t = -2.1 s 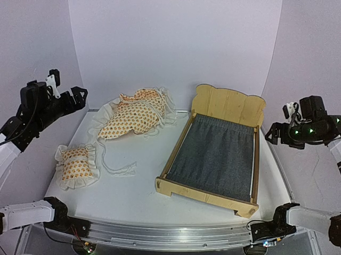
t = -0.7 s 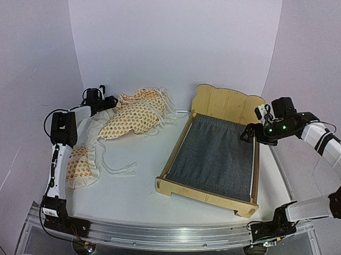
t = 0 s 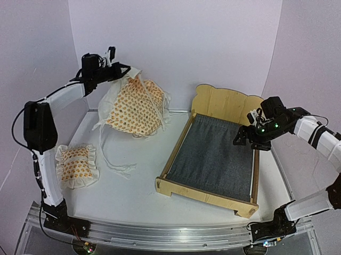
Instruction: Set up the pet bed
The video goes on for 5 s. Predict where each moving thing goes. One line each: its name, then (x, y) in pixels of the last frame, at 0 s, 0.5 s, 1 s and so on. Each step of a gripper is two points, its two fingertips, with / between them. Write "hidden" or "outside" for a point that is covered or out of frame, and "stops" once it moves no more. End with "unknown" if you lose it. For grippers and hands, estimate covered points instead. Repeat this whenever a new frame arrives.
large duck-print ruffled cushion with ties: (134, 105) (165, 172) (165, 174) (166, 174) (173, 175) (186, 180) (197, 184) (199, 178) (204, 163) (213, 142) (209, 135)
robot's left gripper: (131, 69)/(131, 68) (180, 156)/(187, 165) (120, 138)/(134, 132) (113, 173)/(124, 159) (130, 140)/(131, 139) (137, 85)/(141, 82) (150, 142)/(160, 134) (158, 141)/(164, 136) (169, 118)/(169, 118) (204, 94)/(204, 95) (176, 99)/(177, 99)
robot's right gripper: (234, 143)/(252, 147) (236, 143)/(254, 147) (196, 122)/(213, 127) (179, 140)/(192, 145) (187, 131)/(187, 131) (235, 137)/(236, 138) (239, 153)/(260, 154) (225, 148)/(242, 156) (233, 140)/(233, 140) (290, 70)/(290, 71) (225, 63)/(226, 63)

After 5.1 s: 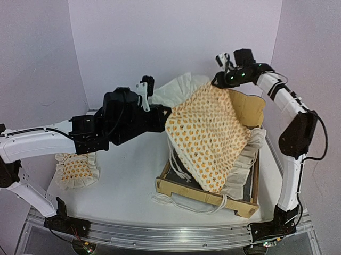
large duck-print ruffled cushion with ties: (208, 134) (203, 142) (201, 146) (199, 149) (207, 147) (215, 145) (216, 156) (212, 161) (211, 161) (201, 159) (175, 153)
wooden pet bed frame with grey fabric: (216, 151) (216, 151) (216, 151) (216, 151) (216, 151) (216, 151) (216, 151) (216, 151) (216, 151) (206, 149) (181, 144)
robot's left gripper: (169, 112)/(170, 112) (122, 141)/(139, 140) (137, 117)/(154, 115) (155, 146)/(163, 145) (164, 154)/(165, 154) (170, 146)/(170, 146) (171, 163)/(176, 163) (138, 138)/(153, 139) (145, 160)/(158, 155) (116, 151)/(129, 143) (100, 158)/(113, 147)
robot's right gripper: (212, 83)/(218, 83) (218, 111)/(238, 107) (232, 138)/(250, 145) (228, 144)/(229, 145) (247, 106)/(247, 106) (265, 98)/(266, 98) (255, 129)/(267, 127) (256, 123)/(273, 126) (253, 134)/(263, 139) (242, 151)/(251, 158) (210, 138)/(224, 149)

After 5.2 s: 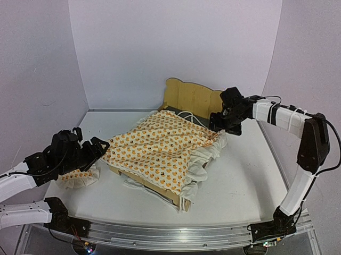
large duck-print ruffled cushion with ties: (166, 151) (161, 143) (157, 135) (175, 134) (179, 136) (178, 137) (178, 137) (178, 137) (174, 135) (169, 133) (164, 132)
wooden pet bed frame with grey fabric: (173, 142) (174, 138) (176, 134) (194, 138) (196, 141) (195, 141) (195, 141) (195, 141) (193, 141) stops
robot's left gripper: (96, 157)/(108, 145) (103, 163)/(115, 152) (118, 168)/(132, 158) (113, 135)/(131, 127) (184, 140)/(199, 160) (225, 148)/(229, 166) (226, 163)/(228, 173) (226, 165)/(227, 168) (222, 154)/(222, 155) (222, 134)/(222, 134) (214, 113)/(214, 113)
robot's right gripper: (210, 128)/(229, 132) (218, 101)/(231, 100) (219, 110)/(220, 110) (256, 138)/(258, 138) (242, 143)/(258, 144) (262, 154)/(281, 154) (261, 159)/(278, 159) (259, 159)/(277, 159) (249, 159)/(263, 160) (238, 151)/(248, 151) (214, 152)/(216, 152)

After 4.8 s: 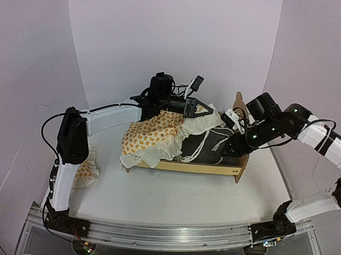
robot's left gripper: (213, 112)/(213, 112) (212, 111)/(212, 111) (208, 109)/(208, 109) (207, 108)/(207, 108) (207, 107)/(207, 108) (208, 106)/(208, 106) (207, 106)/(207, 106) (207, 104)/(207, 104) (206, 106)/(206, 106) (205, 109)/(205, 109) (206, 109)/(206, 109)
robot's right gripper: (221, 154)/(226, 153) (211, 144)/(213, 144) (212, 130)/(220, 129) (203, 124)/(208, 124) (201, 129)/(204, 129) (204, 136)/(207, 135) (201, 135)/(204, 135) (205, 137)/(205, 137) (230, 138)/(230, 138) (227, 149)/(228, 149) (206, 161)/(212, 159)

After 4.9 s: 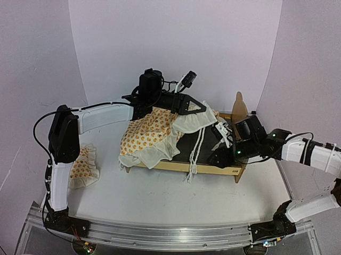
robot's left gripper: (206, 109)/(206, 110) (206, 109)/(206, 109) (205, 109)/(205, 109) (203, 113)/(203, 113) (202, 115)/(202, 115) (202, 114)/(202, 114) (202, 114)/(202, 114) (203, 114)/(202, 114) (203, 116)/(203, 116) (203, 116)/(203, 116) (204, 119)/(204, 119)
robot's right gripper: (207, 162)/(213, 160) (197, 155)/(202, 154) (197, 158)/(197, 158) (226, 156)/(227, 155) (221, 142)/(221, 141) (218, 141)/(218, 141) (218, 141)/(218, 141) (214, 159)/(214, 158) (216, 152)/(216, 152) (210, 160)/(210, 160) (215, 163)/(219, 162)

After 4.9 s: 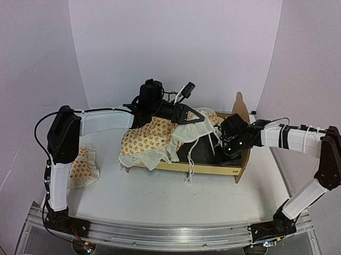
large duck-print ruffled cushion with ties: (165, 134) (165, 134) (165, 134) (164, 134) (164, 134) (164, 134) (164, 134) (165, 134) (167, 135) (170, 136) (172, 136)
robot's left gripper: (204, 119)/(204, 119) (205, 119)/(205, 119) (204, 119)/(204, 119) (200, 115)/(200, 115) (199, 115)/(199, 115) (199, 115)/(199, 115) (199, 115)/(200, 115) (200, 117)/(200, 117) (201, 129)/(201, 129) (207, 139)/(207, 139) (223, 150)/(223, 150)
robot's right gripper: (214, 163)/(216, 163) (207, 162)/(221, 157) (208, 175)/(212, 164) (216, 175)/(221, 159) (214, 180)/(209, 161) (212, 180)/(208, 164) (211, 180)/(209, 166) (214, 182)/(211, 170) (217, 189)/(215, 175) (219, 178)/(224, 158) (247, 130)/(268, 118)

